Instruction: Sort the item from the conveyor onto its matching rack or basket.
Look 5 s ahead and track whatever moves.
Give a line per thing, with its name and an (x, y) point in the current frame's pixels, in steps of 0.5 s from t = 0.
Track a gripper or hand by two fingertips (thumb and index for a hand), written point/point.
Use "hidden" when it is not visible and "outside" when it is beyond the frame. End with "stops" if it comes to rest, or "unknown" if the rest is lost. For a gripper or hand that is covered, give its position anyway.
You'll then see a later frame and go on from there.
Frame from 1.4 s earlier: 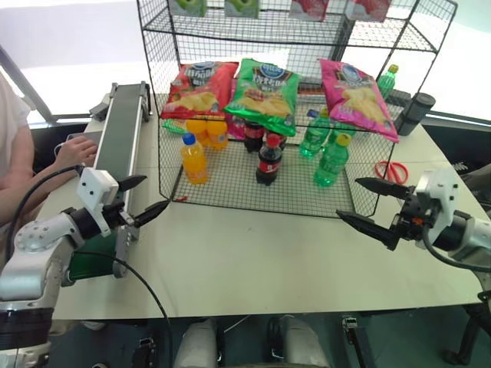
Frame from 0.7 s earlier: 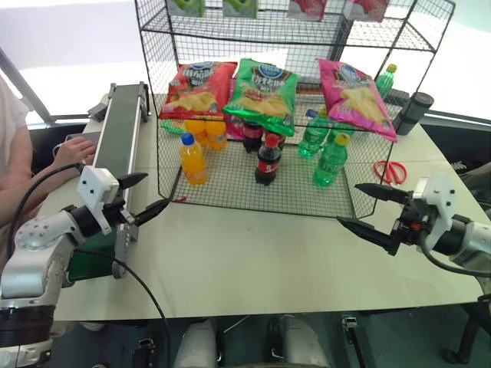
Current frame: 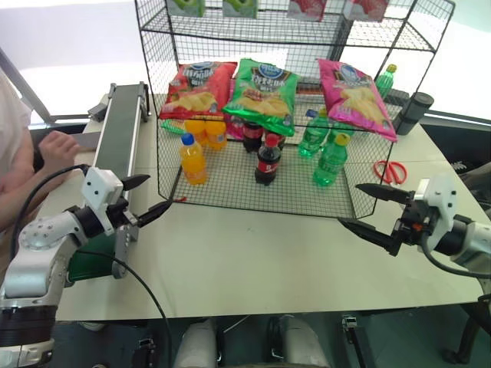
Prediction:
pink chip bag: (354, 99) (340, 101) (326, 104) (248, 86) (104, 82) (92, 89) (114, 99) (122, 109) (119, 121) (117, 136) (113, 151)
left gripper: (150, 176)/(173, 201) (151, 178)/(173, 202) (151, 179)/(173, 204) (152, 180)/(174, 205) (153, 184)/(175, 207) (143, 187)/(167, 210) (129, 191)/(156, 212) (104, 187)/(137, 210) (73, 196)/(111, 222) (37, 211)/(77, 238) (35, 223)/(74, 242)
right gripper: (355, 186)/(337, 219) (355, 185)/(337, 217) (356, 184)/(337, 216) (351, 182)/(334, 215) (353, 186)/(337, 218) (340, 183)/(325, 216) (323, 178)/(309, 211) (294, 177)/(282, 208) (260, 182)/(251, 218) (252, 184)/(247, 223) (252, 187)/(246, 224)
hand on the left: outside outside outside (50, 173)/(32, 207) (40, 194)/(24, 219) (40, 198)/(25, 222) (43, 198)/(29, 223) outside outside (51, 187)/(47, 205) (41, 192)/(33, 209)
hand on the right: (68, 139)/(78, 143) (148, 113)/(160, 115) (229, 87)/(242, 88) (244, 37)/(262, 27) (85, 55)/(97, 43) (82, 73)/(91, 60) (120, 93)/(127, 79) (95, 136)/(102, 132) (53, 170)/(59, 175) (42, 173)/(48, 180) (22, 189)/(31, 196)

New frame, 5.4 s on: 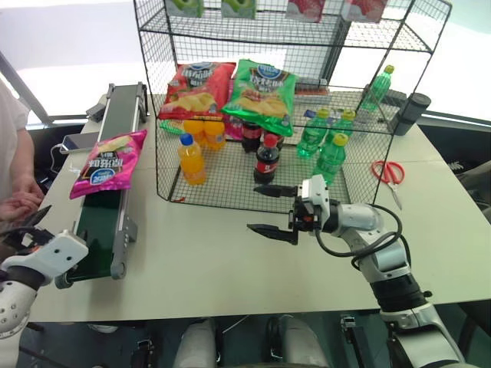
pink chip bag: (110, 164) (105, 184) (104, 195) (100, 193) (99, 184) (174, 202) (233, 198) (248, 196) (284, 186) (346, 143) (375, 106)
left gripper: (51, 205)/(86, 231) (66, 203)/(96, 230) (79, 206)/(96, 223) (87, 200)/(94, 211) (94, 193)/(93, 201) (161, 202)/(157, 206) (212, 196)/(208, 201) (226, 194)/(221, 199) (219, 187)/(222, 201) (223, 171)/(235, 194) (239, 157)/(258, 182)
right gripper: (253, 189)/(246, 225) (255, 185)/(249, 222) (257, 185)/(250, 223) (259, 185)/(251, 223) (263, 183)/(255, 219) (279, 198)/(277, 224) (275, 217)/(273, 238) (258, 229)/(255, 238) (289, 216)/(287, 223) (339, 176)/(336, 182) (391, 112)/(387, 119)
hand on the left: (43, 195)/(33, 210) (44, 195)/(34, 210) (45, 194)/(35, 208) (46, 191)/(36, 204) (48, 188)/(38, 201) (55, 180)/(44, 195) (56, 179)/(46, 195) (58, 179)/(45, 202) (59, 178)/(47, 200) (59, 178)/(47, 199) (55, 180)/(45, 201)
hand on the right: (21, 202)/(35, 206) (26, 203)/(37, 208) (27, 204)/(38, 208) (27, 204)/(38, 209) outside (42, 188)/(45, 197) (47, 188)/(50, 195) (33, 209)/(36, 217) outside outside outside

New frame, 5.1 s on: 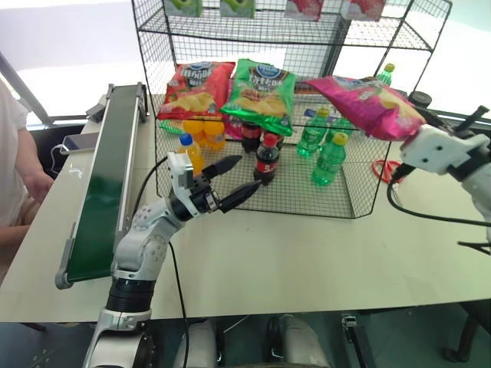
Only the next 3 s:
pink chip bag: (371, 107) (355, 89) (351, 82) (346, 80) (339, 82) (337, 82) (342, 78)
left gripper: (242, 156)/(262, 181) (240, 145)/(264, 172) (240, 144)/(265, 172) (240, 147)/(266, 174) (241, 149)/(268, 175) (243, 151)/(269, 177) (245, 153)/(271, 179)
right gripper: (398, 102)/(394, 109) (383, 89)/(377, 96) (378, 85)/(370, 92) (379, 75)/(343, 93) (370, 79)/(336, 98) (363, 86)/(343, 101) (364, 87)/(351, 103)

